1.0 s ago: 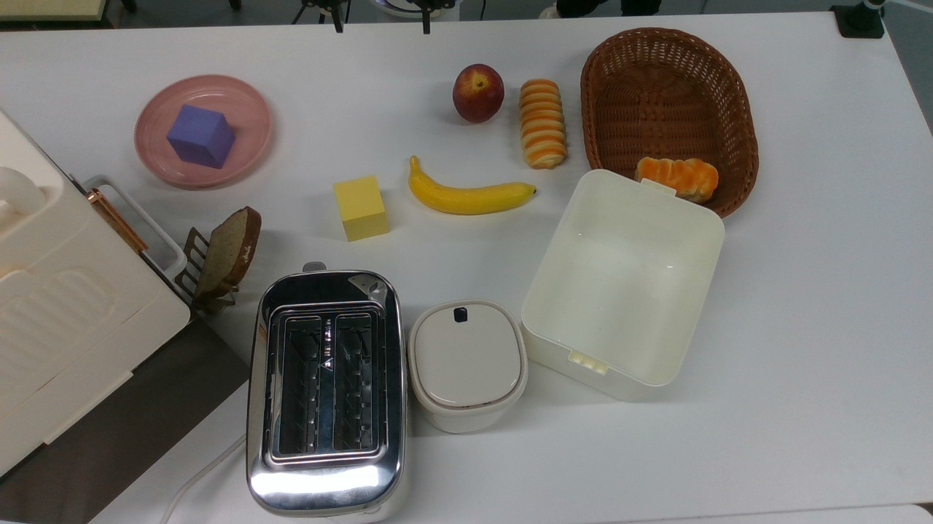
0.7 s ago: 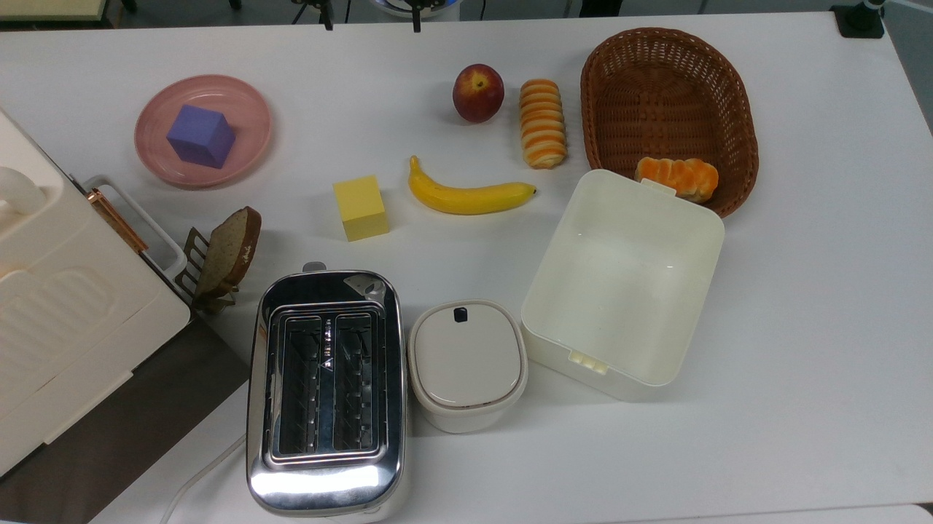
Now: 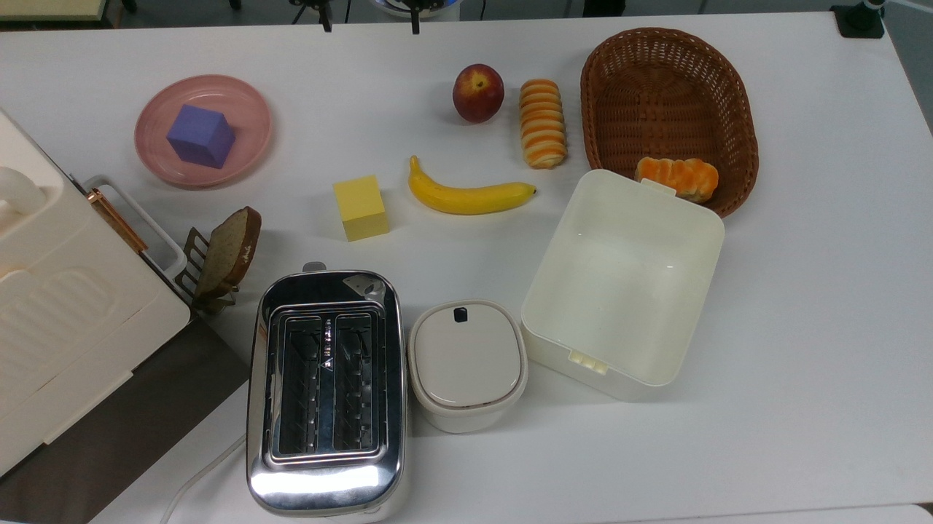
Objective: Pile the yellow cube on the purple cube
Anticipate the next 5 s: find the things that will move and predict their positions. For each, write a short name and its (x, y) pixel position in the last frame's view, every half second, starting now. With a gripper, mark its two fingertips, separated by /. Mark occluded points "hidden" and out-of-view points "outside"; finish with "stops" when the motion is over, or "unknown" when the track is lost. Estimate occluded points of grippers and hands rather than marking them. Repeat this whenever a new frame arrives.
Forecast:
yellow cube: (362, 208) (362, 208) (362, 208) (362, 208) (359, 207) (275, 139) (185, 106) (171, 92) (172, 89) (172, 93) (171, 98)
gripper: (331, 23)/(412, 24) (316, 103)/(393, 106) (319, 162)/(389, 156) (328, 199)/(390, 188) (341, 212)/(387, 202) (254, 134)/(299, 129) (166, 102)/(208, 100) (154, 90)/(194, 86) (160, 88)/(199, 83) (155, 95)/(194, 91) (155, 99)/(194, 95)

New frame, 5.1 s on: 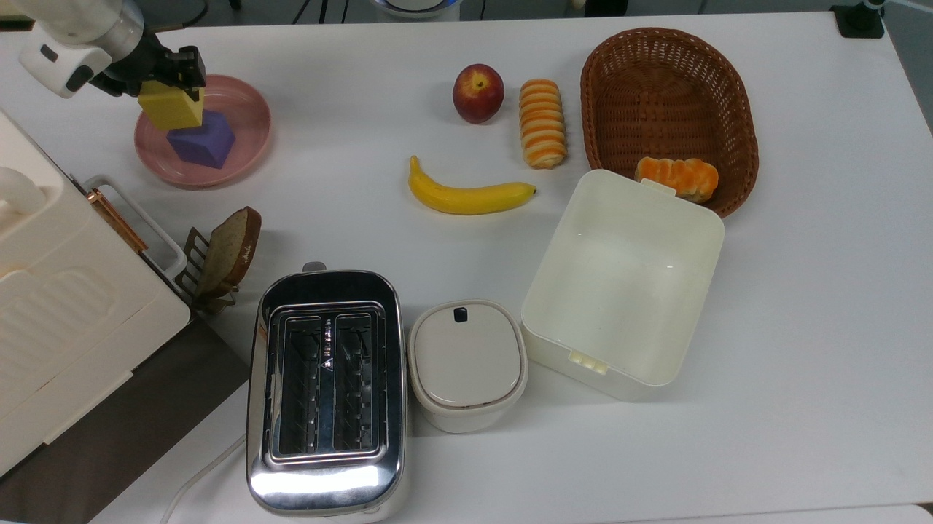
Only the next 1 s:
gripper: (155, 99)/(195, 95) (145, 99)/(208, 91) (128, 77)/(197, 71)

